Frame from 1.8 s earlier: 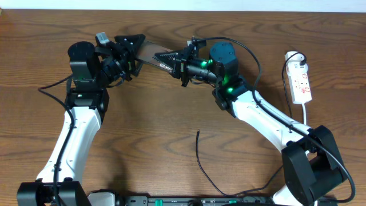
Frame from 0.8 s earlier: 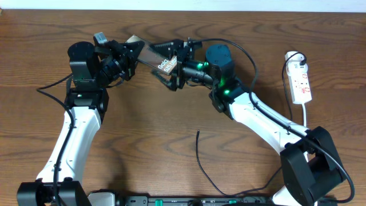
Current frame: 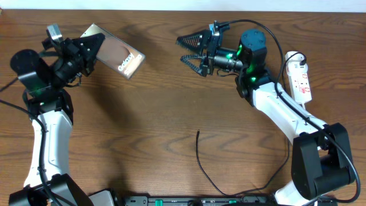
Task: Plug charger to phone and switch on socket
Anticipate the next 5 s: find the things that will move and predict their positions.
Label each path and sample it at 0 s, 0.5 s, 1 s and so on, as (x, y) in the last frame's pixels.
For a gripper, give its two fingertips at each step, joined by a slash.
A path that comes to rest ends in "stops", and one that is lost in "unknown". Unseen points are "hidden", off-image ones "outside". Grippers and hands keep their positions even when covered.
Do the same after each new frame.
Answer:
Galaxy smartphone: (113, 51) (118, 63) (119, 70) stops
robot's left gripper: (104, 37)/(104, 37) (114, 46)/(114, 46) (118, 54)/(118, 54) stops
robot's right gripper: (178, 43)/(181, 59) (184, 76)/(204, 87) (199, 110)/(226, 114) (187, 137)/(213, 139) (190, 140)/(213, 143) (191, 141)/(211, 143) (195, 140)/(208, 142) (198, 140)/(206, 141) (200, 137)/(206, 138) (203, 137)/(205, 137) (207, 144)/(207, 144)

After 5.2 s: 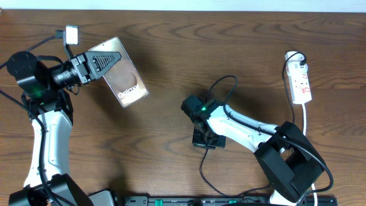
Galaxy smartphone: (119, 72) (119, 72) (119, 72) (119, 72) (119, 73) (121, 76) (125, 78) (128, 78) (130, 81) (130, 82) (133, 82)
black charging cable: (278, 175) (277, 175) (272, 174) (266, 168) (261, 161) (257, 156) (256, 154) (255, 152) stops
robot's left gripper: (119, 55)/(119, 55) (119, 56)/(119, 56) (119, 56)/(119, 56) (119, 56)/(119, 56) (119, 56)/(119, 56) (121, 61)/(121, 61) (123, 61)/(123, 61) (130, 63)/(130, 63) (130, 64)/(130, 64) (131, 67)/(131, 67) (136, 65)/(136, 66)
robot's right gripper: (208, 147)/(208, 147) (205, 153)/(205, 153) (193, 150)/(193, 150) (163, 139)/(163, 139) (160, 135)/(160, 135) (154, 125)/(154, 125) (153, 124)/(153, 124) (151, 121)/(151, 121) (150, 119)/(150, 119) stops

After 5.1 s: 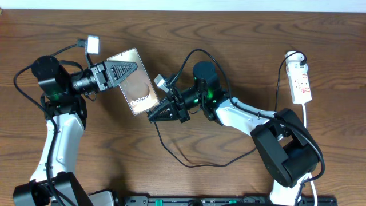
Galaxy smartphone: (133, 82) (132, 79) (131, 77) (131, 75) (130, 74) (132, 73) (133, 72) (135, 75) (137, 79) (140, 84) (132, 88)
robot's left gripper: (136, 65)/(136, 66) (135, 64)/(135, 64) (134, 62)/(134, 62) (134, 62)/(134, 62) (134, 62)/(134, 62) (138, 61)/(138, 61) (138, 61)/(138, 62) (139, 62)/(139, 63) (144, 71)/(145, 71) (145, 72)/(145, 72) (136, 76)/(136, 77)
robot's right gripper: (150, 118)/(150, 118) (148, 115)/(148, 115) (147, 113)/(147, 113) (148, 111)/(148, 111) (148, 107)/(148, 107) (149, 105)/(149, 105) (149, 105)/(149, 105) (150, 103)/(149, 101) (149, 101)/(149, 90) (150, 99)/(149, 86) (161, 85)/(159, 72)

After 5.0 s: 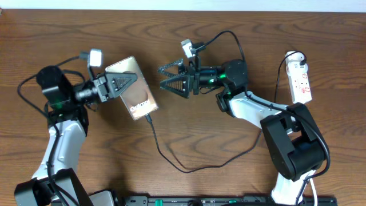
Galaxy smartphone: (132, 88) (118, 100) (110, 111) (108, 121) (107, 128) (108, 131) (110, 131) (113, 126) (115, 124) stops
black charging cable: (250, 149) (248, 153) (246, 156) (244, 158) (244, 160) stops
robot's left gripper: (136, 76)/(136, 77) (112, 86)/(112, 86) (105, 106)/(105, 105) (99, 116)/(99, 116) (101, 125)/(101, 124) (102, 127)/(102, 126) (100, 132)/(102, 123) (99, 133)/(103, 118) (101, 125)/(107, 107) (97, 102)/(105, 90) (100, 88)/(109, 83)
robot's right gripper: (161, 85)/(159, 72) (171, 79)/(168, 69) (171, 80)/(168, 70) (171, 81)/(168, 70) (171, 81)/(168, 70) (171, 81)/(168, 71) (171, 81)/(168, 71) (171, 81)/(168, 71) (171, 82)/(169, 77) (170, 79)/(178, 85) (193, 88)/(214, 95)

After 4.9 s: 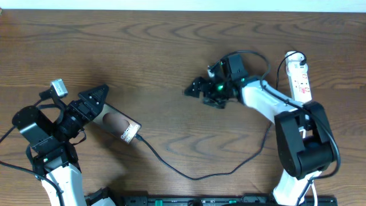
robot's left gripper: (98, 92)/(107, 86) (120, 86)/(130, 81) (137, 87)/(152, 81) (138, 90)/(154, 83) (138, 93)/(154, 86) (136, 95)/(153, 88) stops
robot's right gripper: (187, 92)/(205, 101) (237, 44)/(265, 52) (333, 44)/(354, 64) (312, 59)/(327, 72) (303, 68)/(318, 77) (296, 67)/(312, 73) (296, 67)/(315, 73) (294, 66)/(312, 72) (286, 68)/(304, 75) (288, 68)/(304, 76) (309, 60)/(328, 72)

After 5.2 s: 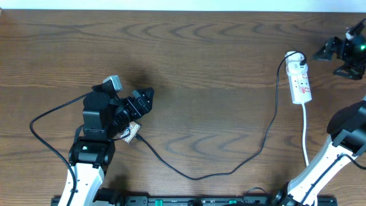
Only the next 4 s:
robot's left gripper: (136, 98)/(152, 90) (136, 98)/(152, 90) (136, 98)/(152, 90) (132, 105)/(149, 97) (108, 120)/(126, 113) (80, 123)/(97, 111) (75, 128)/(93, 114) (75, 125)/(95, 112) (88, 120)/(115, 115)
robot's right gripper: (314, 57)/(334, 72) (319, 50)/(339, 68) stops

